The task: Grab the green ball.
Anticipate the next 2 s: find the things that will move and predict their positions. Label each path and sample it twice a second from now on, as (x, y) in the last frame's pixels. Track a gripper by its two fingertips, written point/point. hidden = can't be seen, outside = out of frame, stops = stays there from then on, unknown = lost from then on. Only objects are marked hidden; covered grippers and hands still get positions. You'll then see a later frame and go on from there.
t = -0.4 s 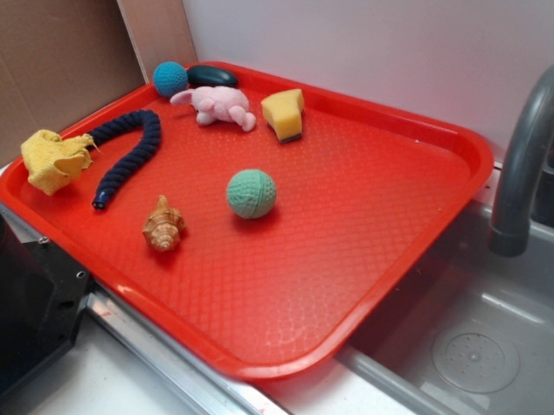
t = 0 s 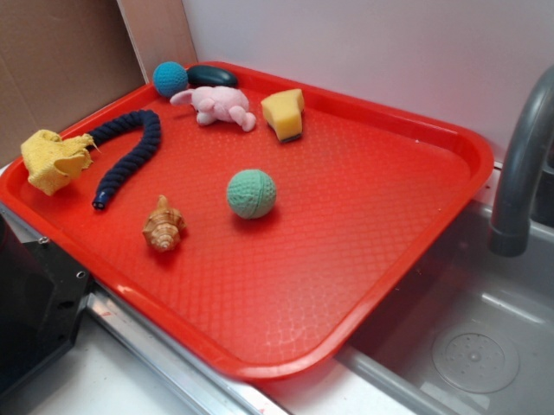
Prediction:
green textured ball: (251, 194) (251, 194) (251, 194) (222, 164) (175, 113)
robot's right gripper: outside (170, 91)/(196, 130) (228, 146)/(244, 186) (241, 190)/(253, 220) (171, 104)/(179, 122)

